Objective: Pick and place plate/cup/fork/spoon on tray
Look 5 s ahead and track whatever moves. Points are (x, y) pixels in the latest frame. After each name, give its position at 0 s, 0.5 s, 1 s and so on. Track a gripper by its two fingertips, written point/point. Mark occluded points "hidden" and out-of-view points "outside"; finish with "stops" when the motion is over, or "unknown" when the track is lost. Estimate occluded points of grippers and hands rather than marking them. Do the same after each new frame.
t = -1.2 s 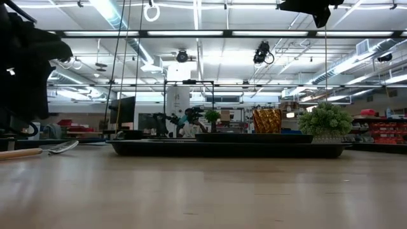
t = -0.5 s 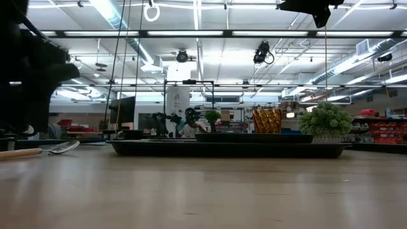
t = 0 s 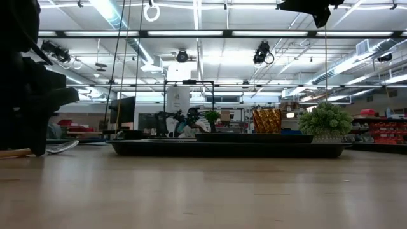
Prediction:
metal spoon with wooden handle: (36, 151) (36, 151) (37, 151) (59, 138) (97, 116) (153, 115) (154, 131) (155, 146) stops
robot's left gripper: (25, 159)/(40, 159) (21, 160)/(35, 160) (24, 161)/(30, 161) (47, 129)/(52, 129) (102, 119)/(107, 118) (155, 114)/(159, 113) (153, 149)/(157, 148) (151, 149)/(162, 147) (152, 132)/(164, 129) (155, 96)/(162, 95) (151, 53)/(153, 50)
robot's right gripper: (281, 0)/(281, 8) outside/(280, 8) outside/(280, 8) outside/(280, 8) outside/(279, 5) outside outside outside outside (283, 20)/(282, 26) (280, 30)/(280, 37)

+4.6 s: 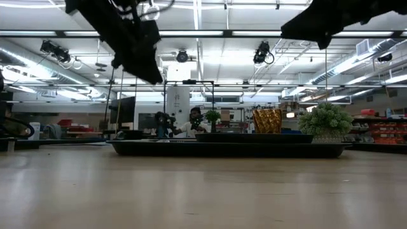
robot's left gripper: (157, 85)/(163, 84) (144, 48)/(145, 45) (123, 70)/(121, 67) (114, 35)/(109, 24) (100, 30)/(88, 16) (89, 17)/(73, 2) (87, 42)/(73, 32) stops
robot's right gripper: (281, 30)/(281, 35) (281, 35)/(281, 41) (286, 47)/(286, 53) (292, 57)/(293, 64) stops

